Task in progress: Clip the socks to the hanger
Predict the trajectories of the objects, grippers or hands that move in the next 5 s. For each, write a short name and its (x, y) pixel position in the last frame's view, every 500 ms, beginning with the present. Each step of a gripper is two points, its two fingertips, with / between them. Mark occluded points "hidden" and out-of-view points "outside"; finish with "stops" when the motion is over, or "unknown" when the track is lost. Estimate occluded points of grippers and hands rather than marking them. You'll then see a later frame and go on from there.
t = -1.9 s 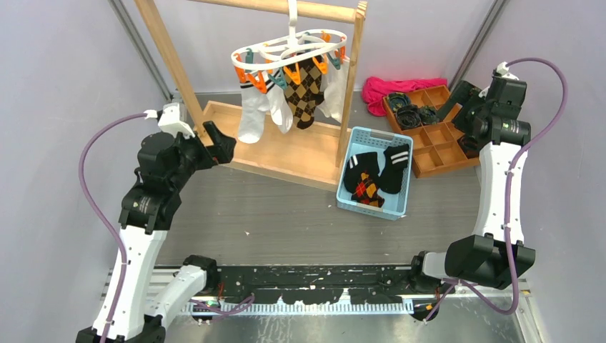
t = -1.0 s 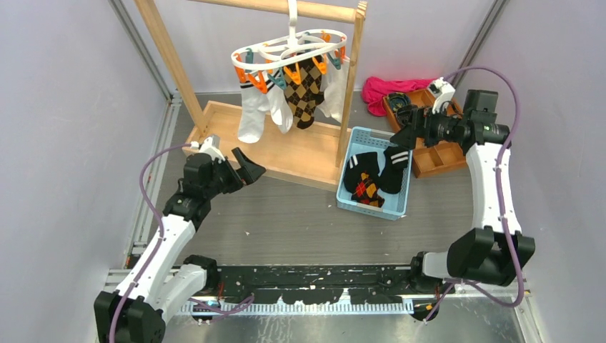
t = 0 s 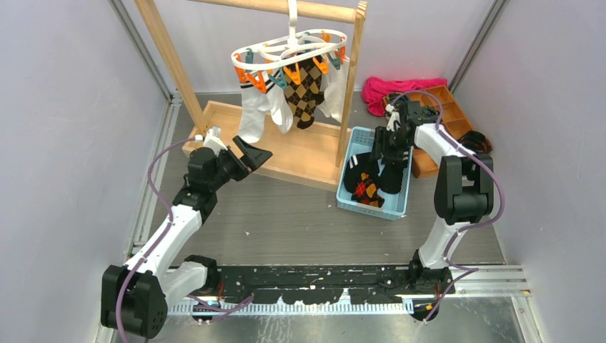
black sock with white stripes: (361, 169) (362, 166) (373, 152) (375, 162) (349, 194) (339, 195) (318, 202) (304, 205) (306, 202) (328, 217) (342, 206)
robot's left gripper: (256, 163)/(270, 152) (255, 162)/(269, 152) (263, 155)/(275, 151) (291, 164)/(302, 172) (313, 178)/(325, 195) (336, 184)/(345, 202) (322, 201)/(322, 202) (311, 202)/(312, 204) (317, 197)/(317, 199) (303, 190)/(311, 217) (307, 174)/(321, 192)
robot's right gripper: (369, 161)/(381, 163) (368, 156)/(370, 156) (391, 127)/(392, 127) (384, 149)/(384, 149) (355, 180)/(355, 180) (342, 184)/(343, 183) (339, 194)/(343, 181) (330, 212)/(333, 187) (326, 202)/(327, 200) (343, 182)/(343, 180) (352, 172)/(352, 171)

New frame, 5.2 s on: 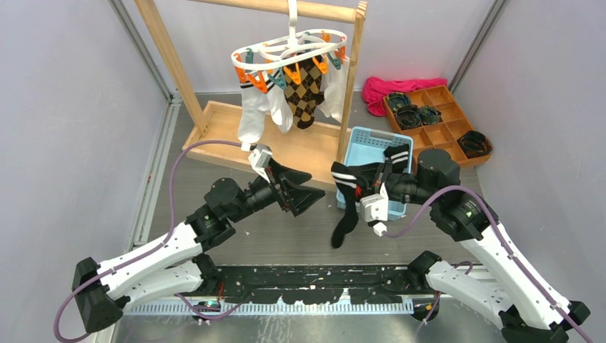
black sock with white stripes: (347, 202) (341, 198) (333, 206) (328, 196) (297, 202) (303, 200) (304, 199) (308, 201) (306, 200) (314, 192) (310, 194)
robot's left gripper: (311, 174)/(324, 189) (318, 164)/(323, 170) (320, 169)/(322, 173) (324, 173)/(324, 174) (306, 180)/(307, 181) (307, 179)/(308, 181) (310, 177)/(310, 179) (311, 178)/(311, 179) (310, 175)/(311, 177) (297, 167)/(304, 189) (307, 163)/(311, 177)
robot's right gripper: (347, 171)/(346, 170) (331, 177)/(331, 176) (329, 176)/(329, 175) (331, 177)/(330, 173) (335, 199)/(339, 165) (313, 189)/(321, 165) (313, 196)/(317, 171) (316, 190)/(318, 175) (318, 180)/(318, 179) stops

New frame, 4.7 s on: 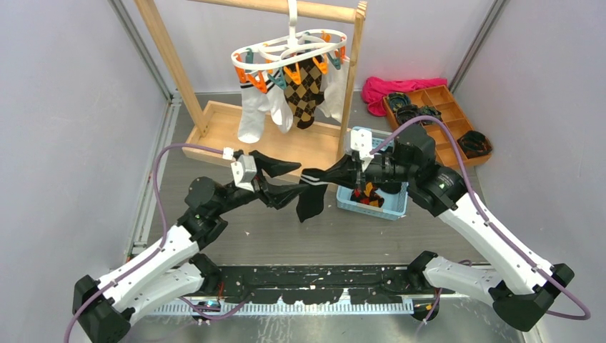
black sock with white stripes: (312, 194) (309, 194) (306, 195) (298, 191) (279, 184) (273, 178) (273, 175) stops
robot's left gripper: (301, 165)/(308, 184) (306, 164)/(309, 175) (305, 169)/(307, 175) (300, 169)/(300, 171) (273, 160)/(274, 161) (274, 154)/(275, 155) (275, 151)/(276, 152) (273, 148)/(274, 149) stops
robot's right gripper: (320, 177)/(320, 176) (317, 176)/(317, 175) (316, 174)/(316, 173) (314, 181)/(316, 156) (292, 145)/(301, 115) (277, 117)/(291, 92) (270, 100)/(281, 87) (271, 89)/(283, 76) (266, 84)/(279, 71) (266, 77)/(280, 64) (265, 76)/(281, 62)

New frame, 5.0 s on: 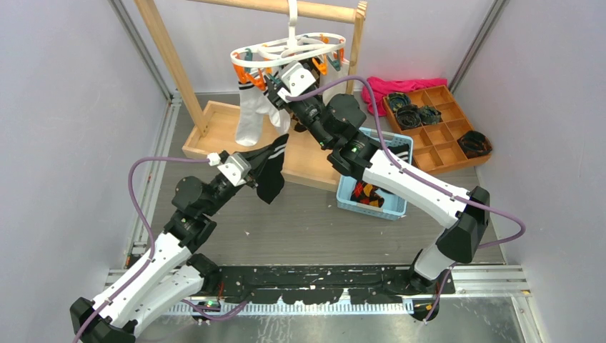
black sock with white stripes: (271, 171) (272, 171) (272, 171) (276, 169) (283, 157) (289, 142) (290, 135) (289, 141) (288, 140) (286, 138) (289, 135)
robot's left gripper: (272, 145)/(273, 146) (272, 145)/(273, 146) (272, 146)/(273, 147) (275, 145)/(276, 146) (282, 132)/(283, 133) (283, 112)/(284, 112) (284, 103)/(285, 103) (287, 110)/(289, 111) (287, 114)/(288, 115) (284, 110)/(285, 111) (290, 110)/(292, 110)
robot's right gripper: (265, 76)/(281, 62) (265, 75)/(280, 62) (266, 72)/(280, 62) (271, 73)/(281, 66) (281, 69)/(290, 64) (286, 70)/(295, 66) (287, 71)/(296, 68) (288, 71)/(296, 68) (290, 70)/(299, 68) (287, 74)/(295, 73) (285, 75)/(293, 73)

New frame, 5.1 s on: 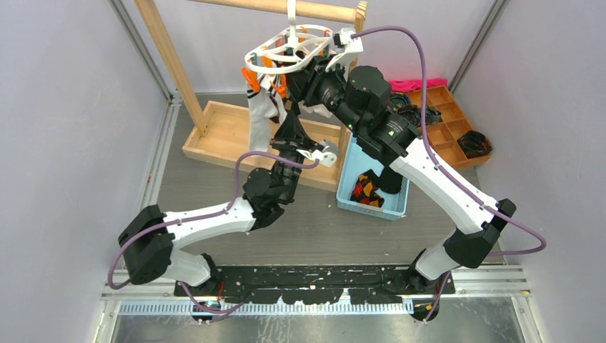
black sock with white stripes: (290, 134) (289, 132) (286, 132) (285, 131) (287, 130) (288, 129) (292, 125) (294, 122) (294, 127) (288, 128) (283, 129)
robot's left gripper: (293, 110)/(295, 110) (287, 104)/(288, 104) (288, 108)/(290, 108) (287, 106)/(289, 106) (288, 104)/(289, 104) (287, 104)/(289, 104) (282, 104)/(290, 106) (252, 115)/(286, 123) (249, 138)/(285, 155) (249, 160)/(282, 173) (256, 166)/(286, 174)
robot's right gripper: (284, 75)/(293, 74) (283, 77)/(291, 76) (281, 77)/(289, 76) (281, 77)/(289, 76) (280, 78)/(289, 77) (279, 80)/(290, 78) (275, 82)/(296, 78) (278, 93)/(305, 84) (309, 105)/(332, 87) (350, 142)/(371, 122) (376, 166)/(398, 157)

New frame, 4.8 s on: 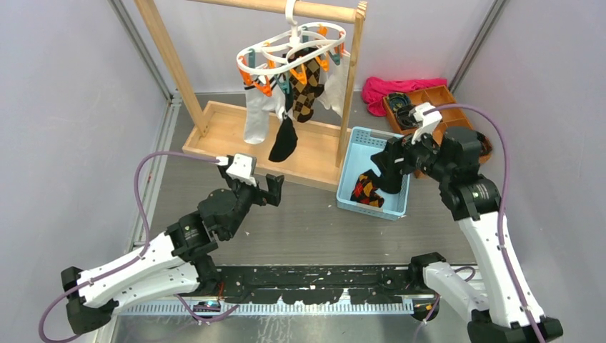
black sock with white stripes: (394, 169) (394, 169) (394, 169) (394, 169) (393, 169) (386, 167) (363, 162) (346, 156) (329, 162) (323, 163) (322, 162)
robot's left gripper: (251, 165)/(282, 174) (256, 170)/(284, 177) (253, 178)/(280, 183) (256, 180)/(283, 184) (256, 180)/(283, 183) (261, 175)/(288, 184) (290, 155)/(310, 182) (311, 159)/(318, 194) (320, 157)/(325, 188) (321, 156)/(325, 172) (322, 157)/(322, 158)
robot's right gripper: (371, 156)/(396, 145) (383, 165)/(400, 156) (389, 160)/(402, 150) (396, 160)/(408, 150) (399, 157)/(403, 154) (393, 149)/(394, 148) (379, 140)/(379, 140) (351, 149)/(352, 149) (334, 150)/(334, 150) (326, 153)/(326, 153) (325, 152)/(325, 152)

